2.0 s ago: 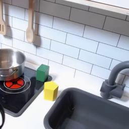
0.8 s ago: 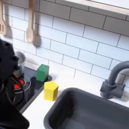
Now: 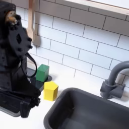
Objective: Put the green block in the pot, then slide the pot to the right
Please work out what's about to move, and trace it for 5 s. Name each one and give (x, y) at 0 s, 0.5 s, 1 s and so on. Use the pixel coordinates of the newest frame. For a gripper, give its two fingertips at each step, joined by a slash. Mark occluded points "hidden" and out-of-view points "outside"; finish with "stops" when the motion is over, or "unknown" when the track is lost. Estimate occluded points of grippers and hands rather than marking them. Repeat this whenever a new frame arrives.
black robot gripper: (0, 107)/(25, 117) (0, 94)/(25, 103) (4, 83)/(29, 91) (12, 76)/(35, 83) (17, 72)/(38, 78) (22, 69)/(41, 76) (24, 68)/(43, 75) (26, 69)/(45, 76) (28, 70)/(45, 76) (32, 70)/(49, 77) (36, 71)/(52, 78)

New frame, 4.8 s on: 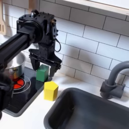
green block: (43, 73) (43, 73) (43, 73) (43, 73) (43, 73) (43, 73) (43, 74) (42, 74) (40, 70) (36, 63) (28, 57)
black robot gripper: (35, 70)/(51, 77) (36, 73)/(52, 80) (36, 74)/(52, 80) (36, 75)/(52, 81) (35, 76)/(51, 82) (35, 77)/(49, 82) (35, 77)/(47, 82) (35, 77)/(47, 82) (34, 73)/(46, 78) (30, 67)/(42, 71) (22, 60)/(34, 65)

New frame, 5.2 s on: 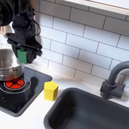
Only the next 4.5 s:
green block: (24, 55) (14, 50) (8, 48) (5, 50) (5, 61) (5, 62) (5, 62) (7, 64) (10, 68) (13, 71)
steel pot: (8, 64) (8, 64) (8, 64) (8, 64) (8, 64) (8, 64) (8, 64) (10, 67) (13, 71) (16, 74)
black robot gripper: (18, 58)/(30, 63) (9, 54)/(21, 59) (3, 51)/(14, 56) (0, 51)/(11, 56) (0, 49)/(13, 56) (0, 50)/(13, 58) (0, 56)/(13, 64) (3, 63)/(16, 70) (7, 68)/(21, 75) (11, 72)/(26, 79)

